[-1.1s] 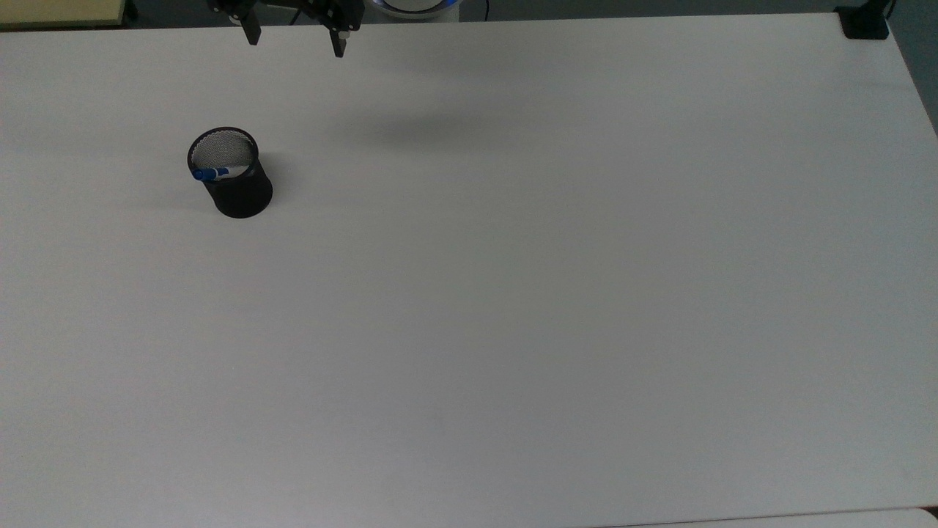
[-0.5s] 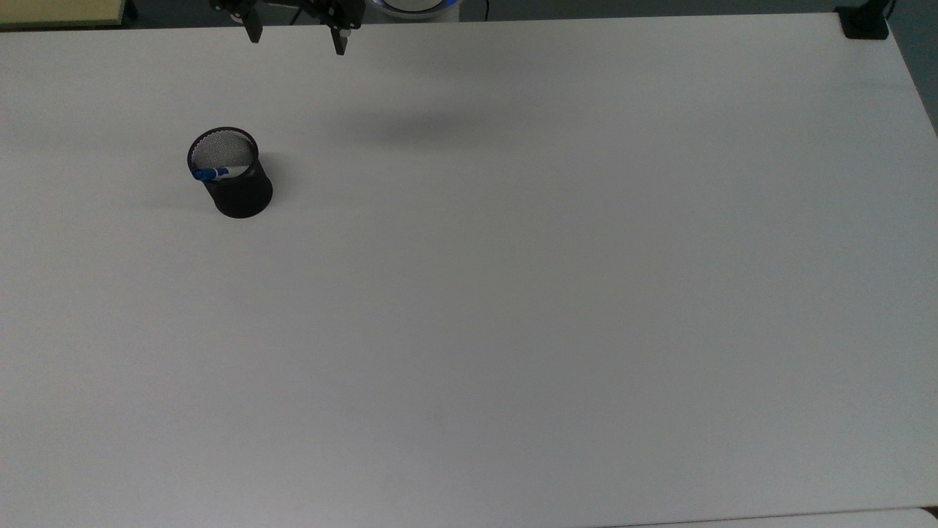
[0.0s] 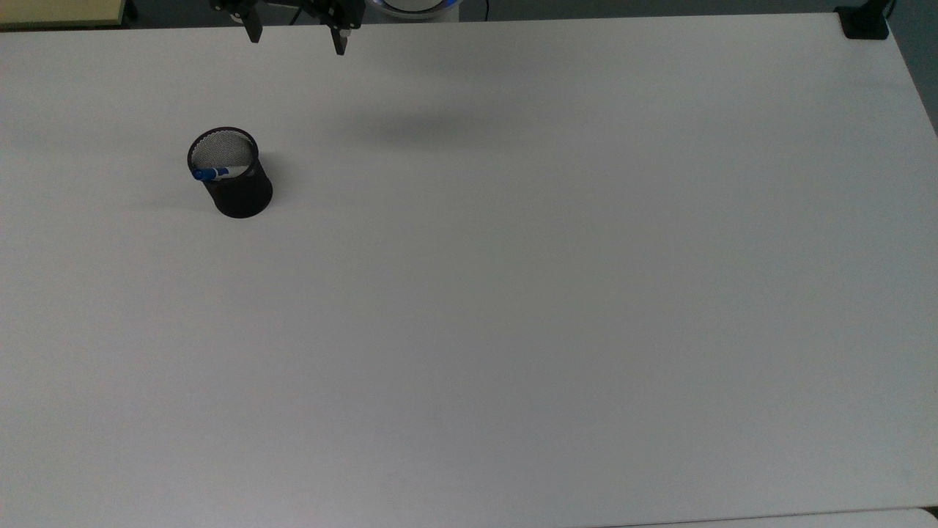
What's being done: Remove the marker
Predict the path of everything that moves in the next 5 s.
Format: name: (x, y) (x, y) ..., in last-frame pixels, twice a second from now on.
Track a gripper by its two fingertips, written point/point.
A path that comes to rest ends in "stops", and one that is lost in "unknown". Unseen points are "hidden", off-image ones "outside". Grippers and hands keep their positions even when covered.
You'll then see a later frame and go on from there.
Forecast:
white marker with blue cap: (226, 173) (226, 173) (226, 173) (226, 173) (226, 173) (226, 173) (226, 173) (226, 173) (226, 173) (216, 171) (173, 160)
gripper: (261, 40)/(339, 51) (263, 42)/(340, 54) (246, 53)/(322, 67) (196, 116)/(260, 130) (176, 144)/(230, 155) (181, 155)/(230, 161) (180, 169)/(227, 173) (191, 179)/(219, 182) (195, 180)/(216, 182) (195, 180)/(209, 181) (135, 162)/(150, 164)

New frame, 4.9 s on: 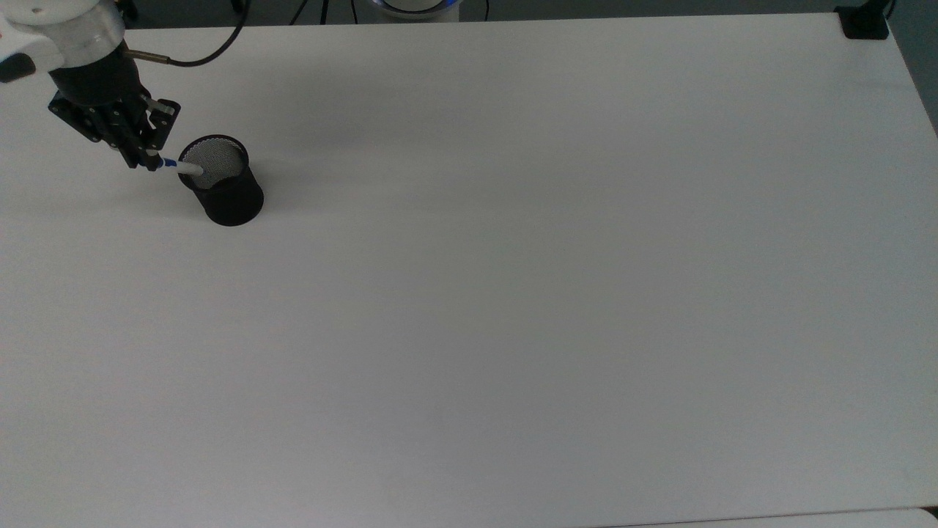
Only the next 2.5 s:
white marker with blue cap: (171, 166) (192, 113) (268, 89) hidden hidden hidden
gripper: (138, 165)/(153, 167) (146, 98)/(162, 99) (296, 106)/(312, 104) (387, 160)/(401, 158) (427, 174)/(440, 172) (420, 234)/(455, 232)

